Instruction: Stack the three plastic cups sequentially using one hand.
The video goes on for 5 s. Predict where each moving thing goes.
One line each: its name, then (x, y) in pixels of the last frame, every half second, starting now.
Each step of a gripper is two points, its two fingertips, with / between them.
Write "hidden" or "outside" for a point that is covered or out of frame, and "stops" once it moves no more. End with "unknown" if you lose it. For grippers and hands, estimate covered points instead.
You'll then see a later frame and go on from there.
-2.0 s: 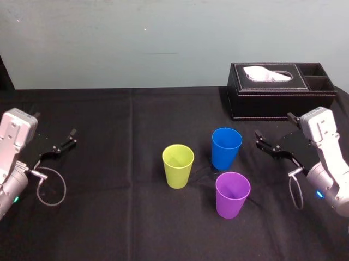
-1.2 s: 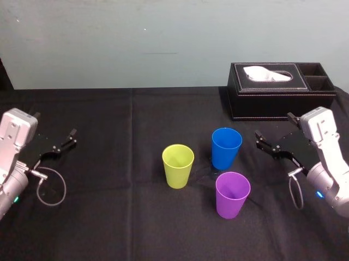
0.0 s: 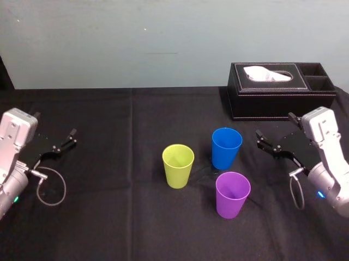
robot's right gripper: (257, 129)/(286, 114) (262, 132)/(292, 114) (266, 144)/(294, 121) (267, 170)/(291, 144) (259, 198)/(278, 168) (246, 215)/(264, 184) (241, 215)/(259, 185) (238, 213)/(256, 183) (232, 208)/(251, 179) (225, 207)/(244, 180) (221, 207)/(239, 180)

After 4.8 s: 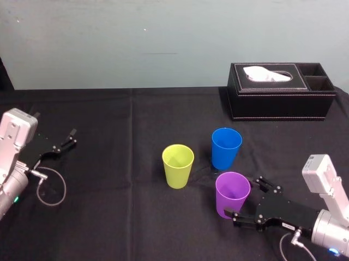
purple plastic cup: (232, 194) (231, 194) (231, 194) (231, 194) (232, 193) (240, 175) (239, 152) (221, 137) (201, 134) (191, 136) (186, 138)
robot's right gripper: (222, 207)/(241, 180) (220, 206)/(239, 180) (221, 204)/(237, 182) (222, 202)/(236, 183) (223, 202)/(236, 183) (233, 184)/(247, 166) (234, 156)/(249, 137) (210, 141)/(227, 123) (191, 141)/(207, 122) (182, 143)/(197, 124) (175, 145)/(191, 126)

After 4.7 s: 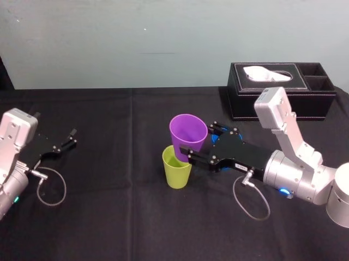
purple plastic cup: (188, 136) (184, 139) (181, 141) (178, 142) (178, 146) (178, 148) (178, 156) (178, 161) stops
robot's right gripper: (179, 144)/(194, 125) (174, 146)/(190, 127) (171, 148)/(187, 129) (170, 149)/(185, 130) (169, 152)/(185, 134) (170, 154)/(185, 137) (169, 155)/(186, 136) (167, 158)/(189, 134) (168, 157)/(190, 133) (196, 142)/(220, 119) (229, 143)/(254, 125)

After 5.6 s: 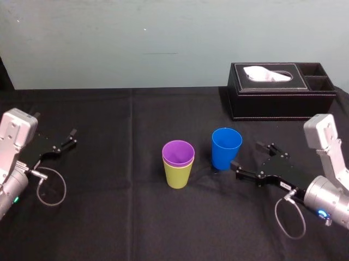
blue plastic cup: (225, 148) (225, 148) (225, 148) (225, 148) (225, 148) (225, 148) (225, 148) (225, 148) (227, 147) (236, 138) (232, 126)
robot's right gripper: (230, 161)/(254, 144) (223, 165)/(247, 148) (218, 162)/(242, 146) (213, 158)/(236, 143) (208, 153)/(231, 138) (207, 150)/(231, 135) (210, 148)/(228, 136) (210, 148)/(228, 137) (212, 147)/(229, 136) (221, 137)/(239, 126) (216, 126)/(233, 113)

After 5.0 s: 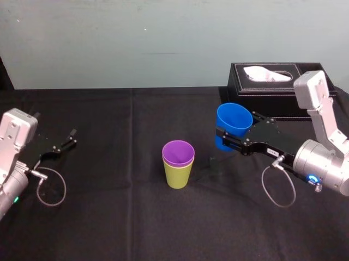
blue plastic cup: (232, 126) (216, 122) (199, 125) (192, 130) (186, 135) (183, 138) (182, 140) (181, 145) (178, 158) stops
robot's right gripper: (216, 126)/(233, 113) (199, 124)/(216, 108) (182, 128)/(199, 111) (172, 133)/(189, 116) (168, 138)/(185, 121) (167, 142)/(183, 125) (166, 143)/(182, 127) (166, 143)/(183, 126) (163, 146)/(186, 124) (165, 145)/(188, 122) (190, 132)/(216, 112)

